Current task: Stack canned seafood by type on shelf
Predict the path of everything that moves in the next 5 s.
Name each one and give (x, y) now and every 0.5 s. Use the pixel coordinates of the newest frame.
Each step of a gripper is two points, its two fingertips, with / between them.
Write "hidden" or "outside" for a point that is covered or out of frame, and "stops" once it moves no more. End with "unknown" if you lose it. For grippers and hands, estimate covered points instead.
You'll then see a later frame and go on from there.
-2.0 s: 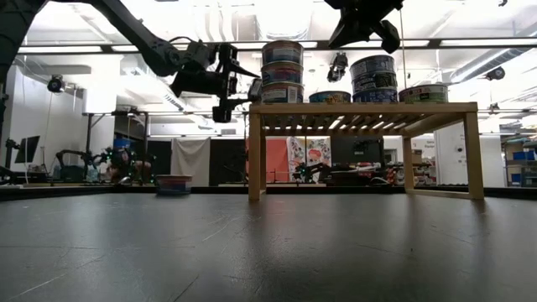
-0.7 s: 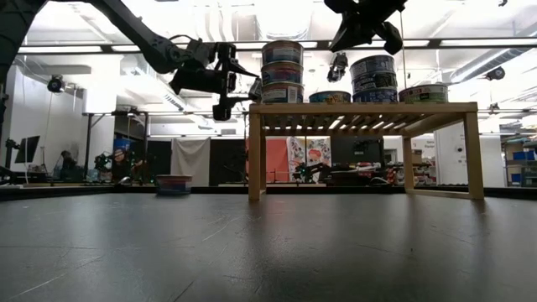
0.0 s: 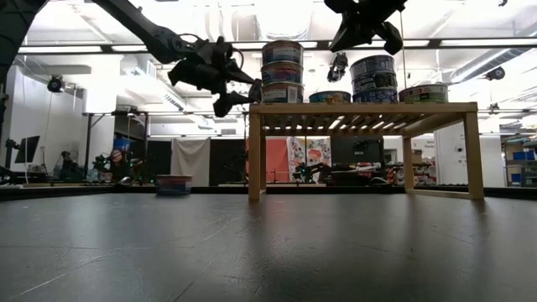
left gripper: (258, 83)/(255, 101) (261, 85)/(258, 101) (263, 86)/(260, 101) (263, 89)/(260, 102) (262, 94)/(257, 107) (254, 93)/(250, 108) (213, 124)/(208, 132) (179, 161)/(173, 163) (170, 175)/(164, 175) (167, 177)/(160, 177) (175, 176)/(167, 176)
right gripper: (329, 49)/(332, 52) (329, 49)/(332, 52) (329, 50)/(333, 53) (330, 51)/(334, 53) (331, 51)/(334, 54) (331, 52)/(334, 54) (331, 52)/(334, 55) (329, 56)/(332, 59) (327, 57)/(331, 60) (321, 37)/(325, 40) (322, 28)/(326, 31)

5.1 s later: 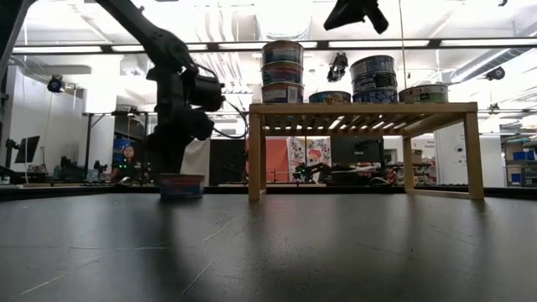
blue and pink salmon can: (181, 186) (185, 186) (189, 186) (189, 186) (189, 186) (188, 186) (182, 187) (175, 188) (173, 188) (173, 188) (207, 189)
left gripper: (177, 176)/(169, 176) (189, 151)/(182, 151) (201, 125)/(196, 126) (200, 126)/(195, 127) (187, 158)/(182, 158) (185, 169)/(180, 170) (180, 173)/(174, 173) (176, 161)/(170, 163) (168, 160)/(162, 162) (158, 170)/(152, 171) (195, 169)/(188, 170)
right gripper: (323, 27)/(326, 29) (322, 25)/(326, 28) (321, 23)/(325, 26) (330, 15)/(333, 18) (332, 13)/(336, 16) (346, 19)/(350, 23) (375, 18)/(379, 21) (399, 59)/(403, 62) (393, 90)/(398, 93) (376, 93)/(380, 96) (338, 100)/(342, 104)

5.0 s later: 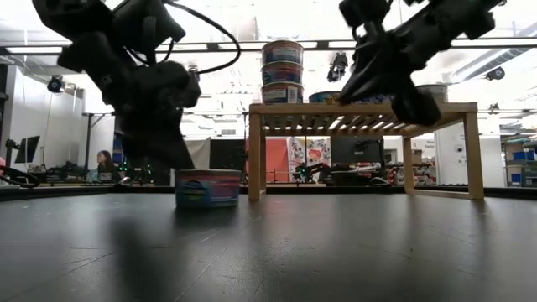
blue and pink salmon can: (207, 189) (208, 190) (208, 190) (207, 190) (208, 190) (209, 190) (206, 180) (204, 175) (205, 175) (229, 152) (253, 67)
left gripper: (195, 169)/(188, 170) (198, 152)/(192, 154) (191, 158)/(185, 160) (184, 165)/(178, 167) (183, 166)/(177, 168) (184, 165)/(178, 168) (176, 170)/(170, 172) (172, 178)/(166, 180) (172, 180)/(166, 182) (168, 144)/(162, 148) (183, 91)/(177, 96)
right gripper: (338, 100)/(342, 104) (291, 115)/(295, 120) (268, 129)/(282, 150) (245, 144)/(269, 180) (238, 145)/(266, 186) (235, 148)/(268, 191) (223, 148)/(257, 200) (199, 152)/(232, 200) (196, 155)/(225, 194) (223, 132)/(246, 167) (251, 47)/(269, 82)

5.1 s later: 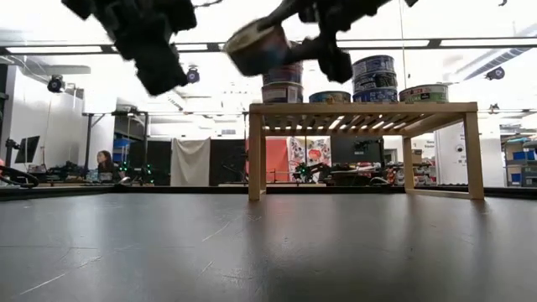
blue and pink salmon can: (258, 47) hidden hidden hidden hidden hidden hidden hidden hidden hidden (267, 28)
left gripper: (187, 81)/(181, 85) (201, 47)/(196, 48) outside outside outside outside outside outside outside outside (267, 17)/(263, 38)
right gripper: (257, 28)/(274, 63) (245, 1)/(262, 2) outside outside outside outside outside outside outside outside (325, 4)/(328, 7)

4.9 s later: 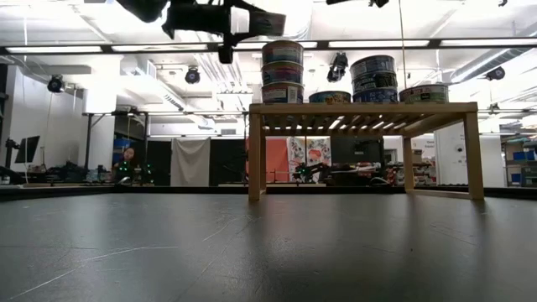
blue and pink salmon can: (267, 24) (266, 44) (266, 63) (268, 71) (268, 72) stops
left gripper: (268, 13)/(263, 34) (266, 33)/(262, 54) (263, 53)/(261, 74) (263, 60)/(262, 82) stops
right gripper: (326, 2)/(329, 4) (321, 15)/(325, 18) (316, 28)/(321, 32) (314, 35)/(318, 39) stops

